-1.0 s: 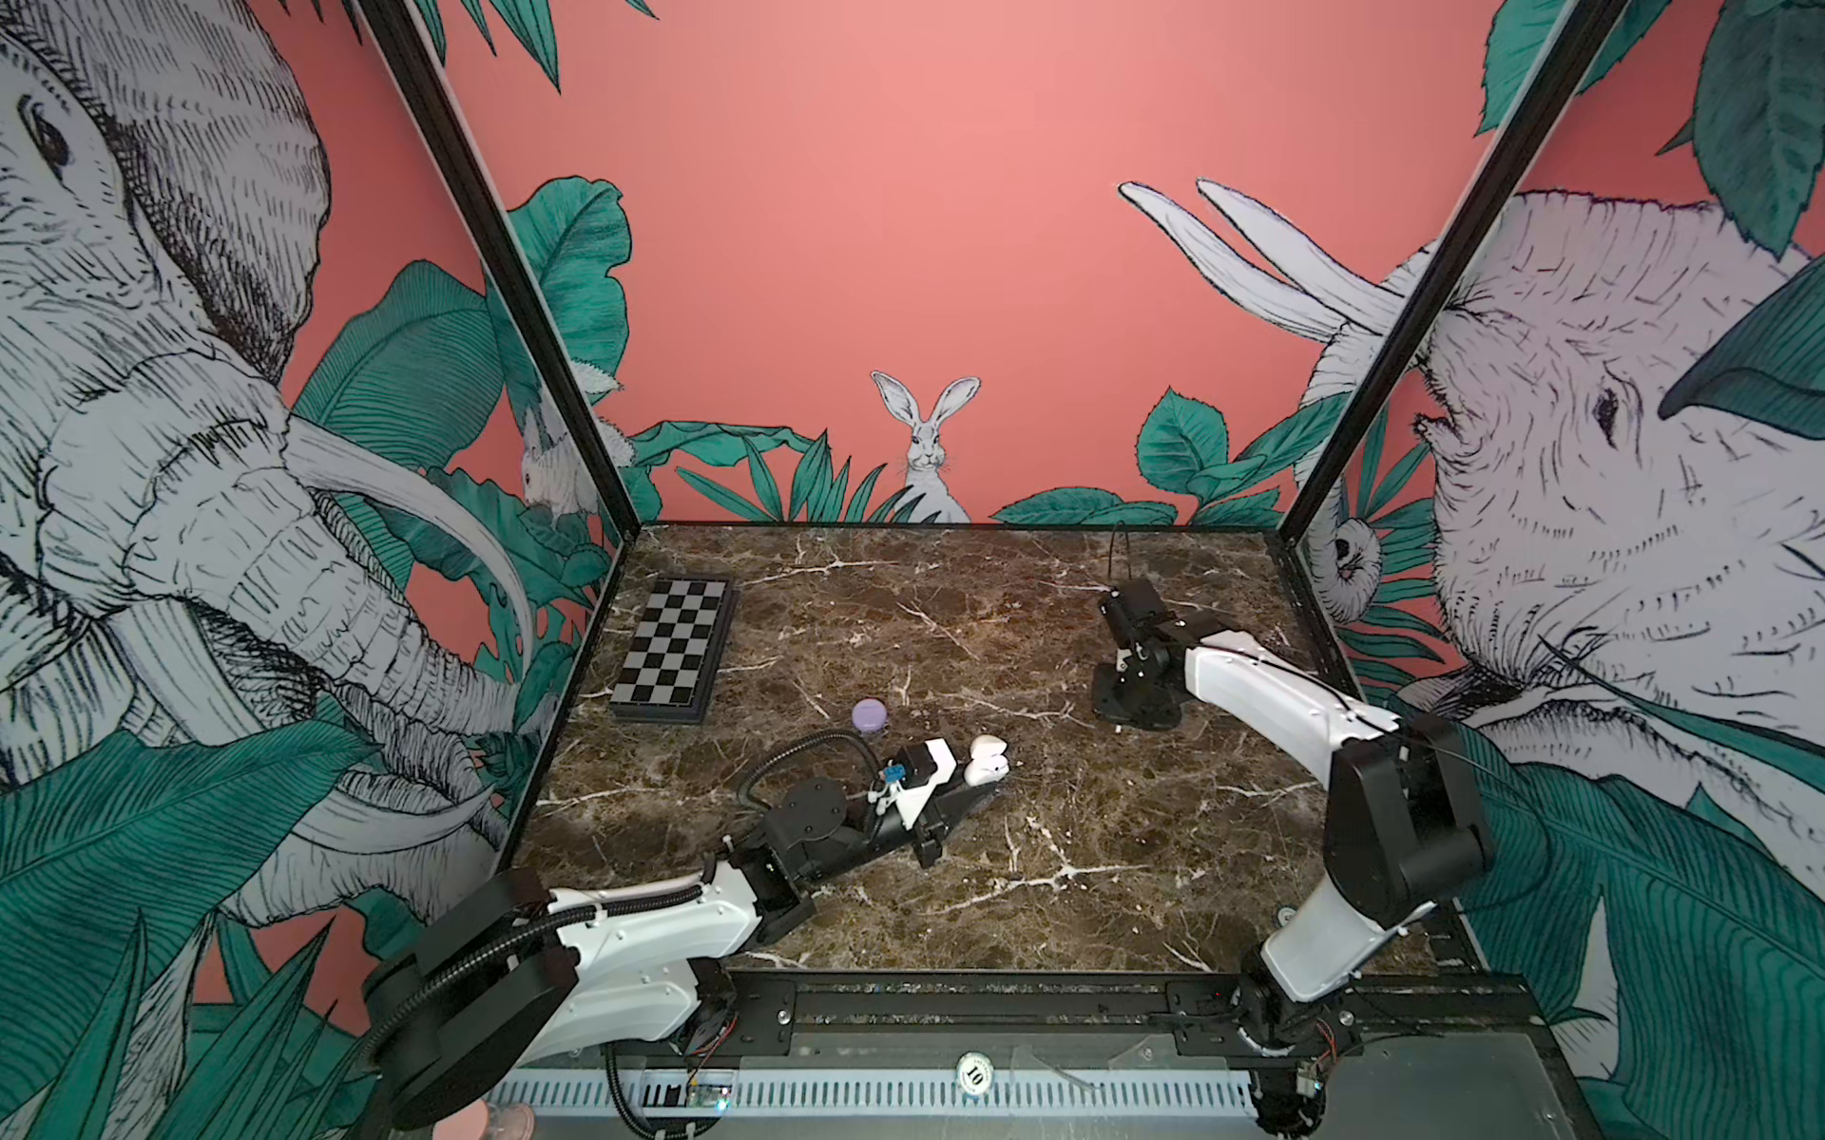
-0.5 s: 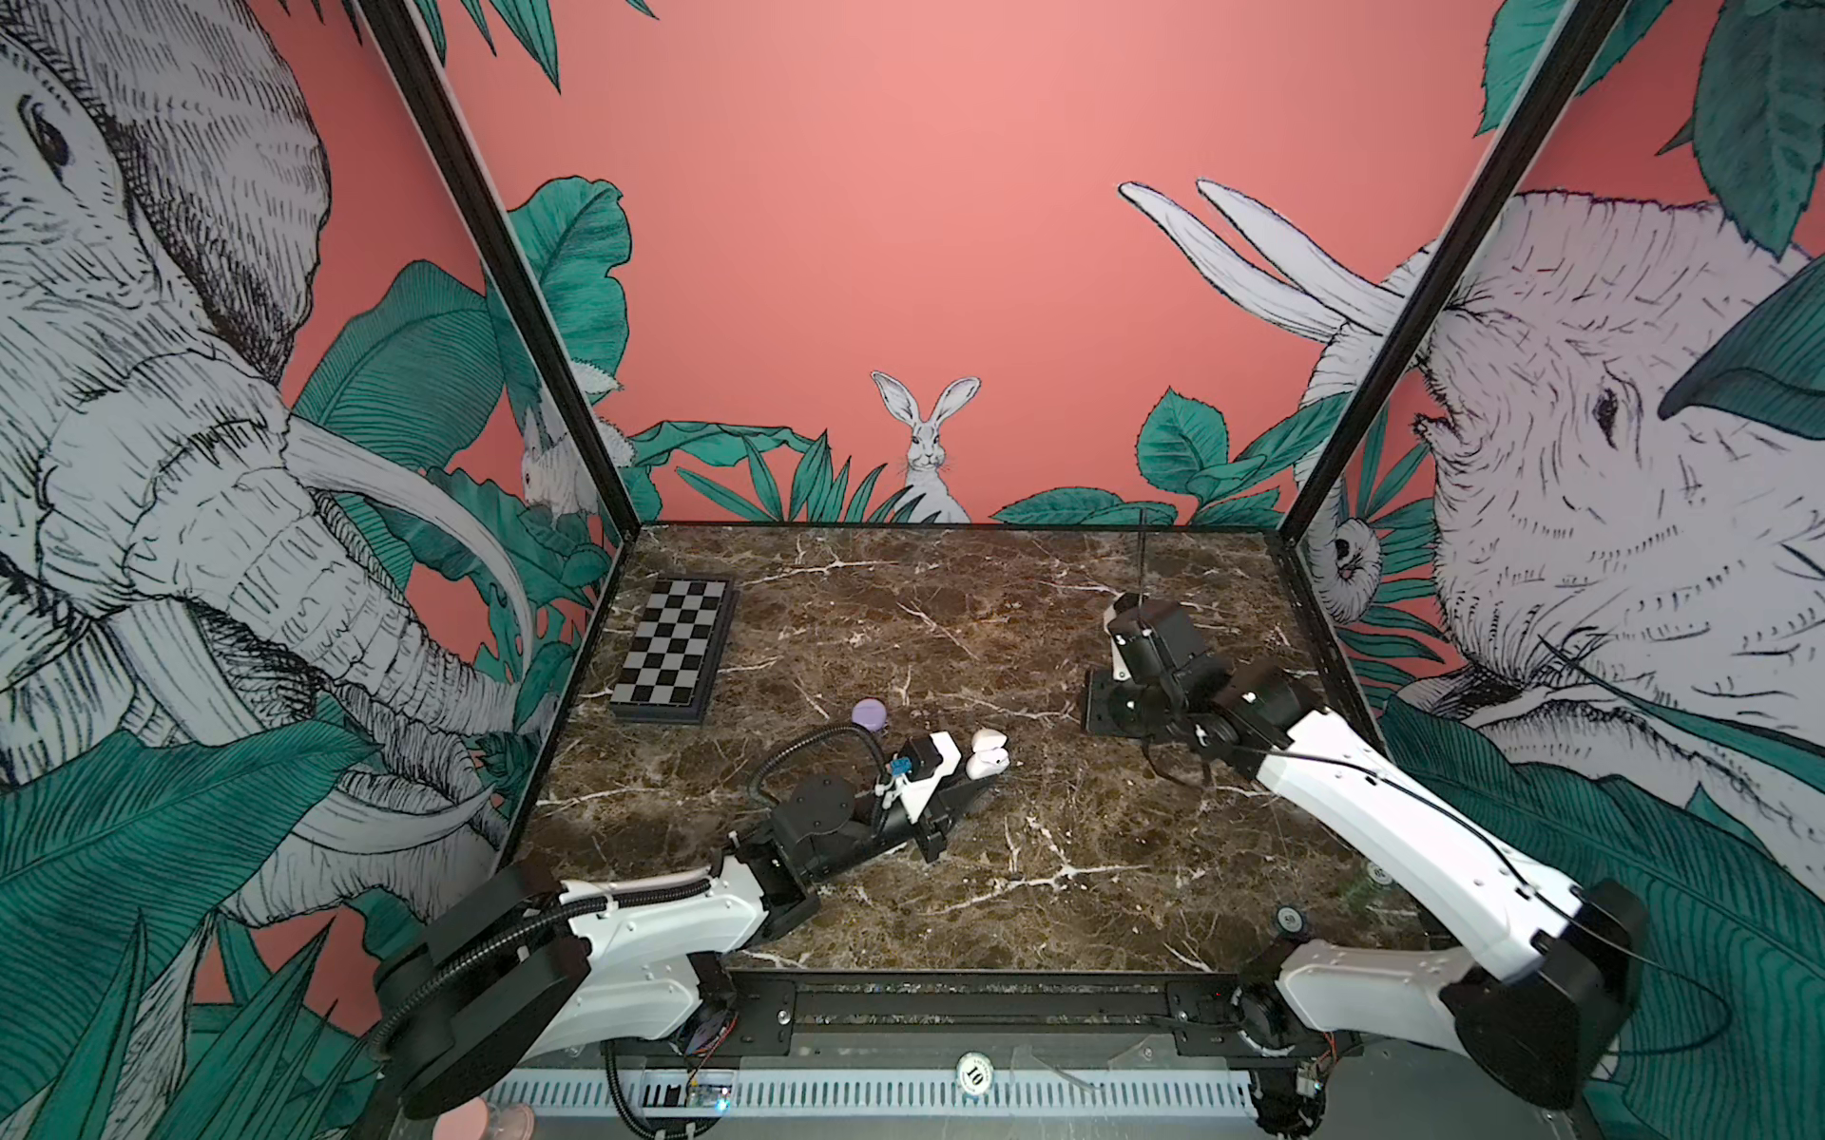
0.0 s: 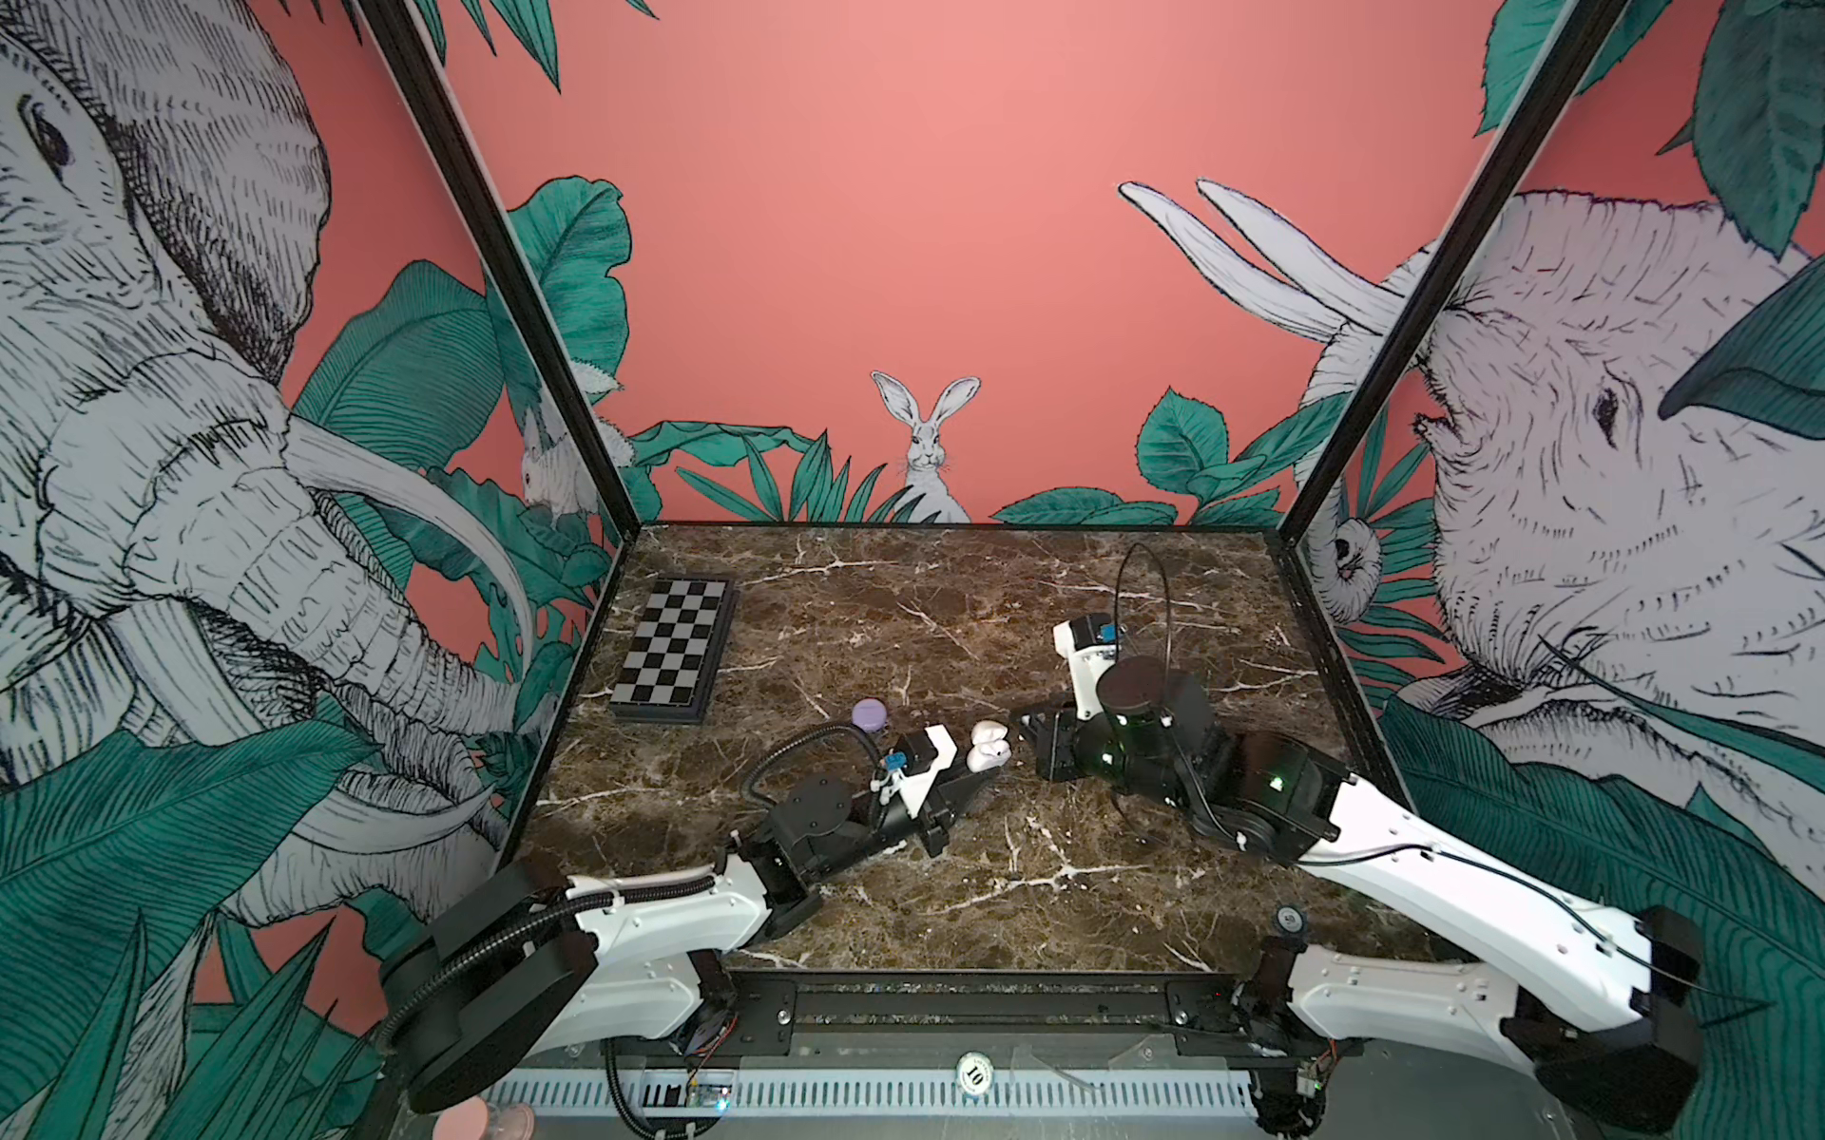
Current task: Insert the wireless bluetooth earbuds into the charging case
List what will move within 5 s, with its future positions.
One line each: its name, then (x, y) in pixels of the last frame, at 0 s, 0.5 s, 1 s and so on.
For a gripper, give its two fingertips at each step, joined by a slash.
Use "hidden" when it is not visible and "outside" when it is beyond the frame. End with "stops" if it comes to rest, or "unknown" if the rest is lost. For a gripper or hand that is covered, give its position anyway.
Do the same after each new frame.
robot's right gripper: (1013, 715)/(1023, 714) (985, 722)/(994, 720) (977, 724)/(987, 721) (980, 726)/(990, 723) (981, 725)/(990, 722) (975, 733)/(984, 729) (972, 735)/(998, 726) (985, 712)/(1047, 696) (951, 750)/(987, 734) (971, 757)/(997, 737) (1030, 722)/(1077, 704)

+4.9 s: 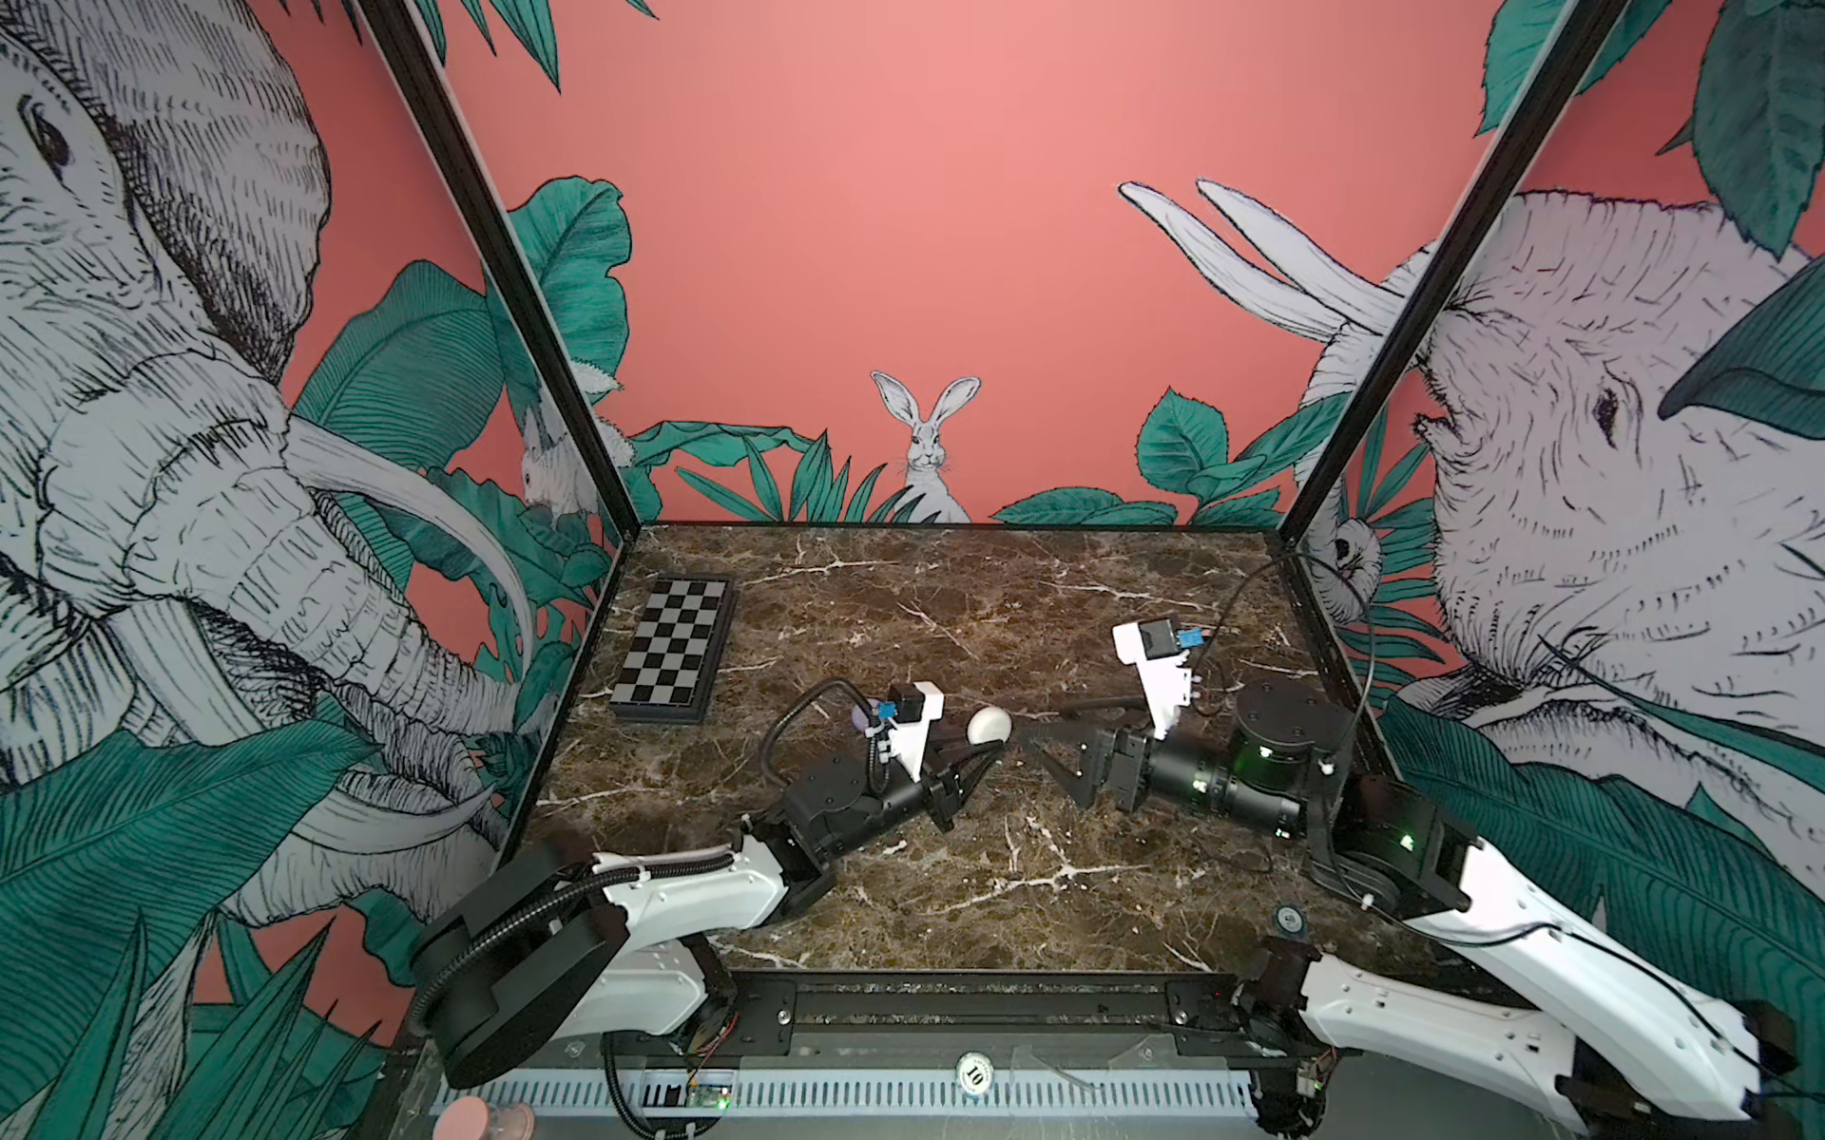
round white charging case: (990, 727) (965, 722) (972, 735) hidden (961, 752) stops
robot's left gripper: (989, 734)/(999, 743) (970, 747)/(980, 745) (972, 759)/(983, 755) (953, 767)/(987, 756) (894, 649)/(968, 655) (689, 685)/(764, 681) stops
robot's right gripper: (1018, 734)/(1057, 712) (1042, 732)/(1101, 720) (1071, 743)/(1129, 733) (1086, 745)/(1149, 736) (1158, 693)/(1248, 694) (1190, 691)/(1266, 695) stops

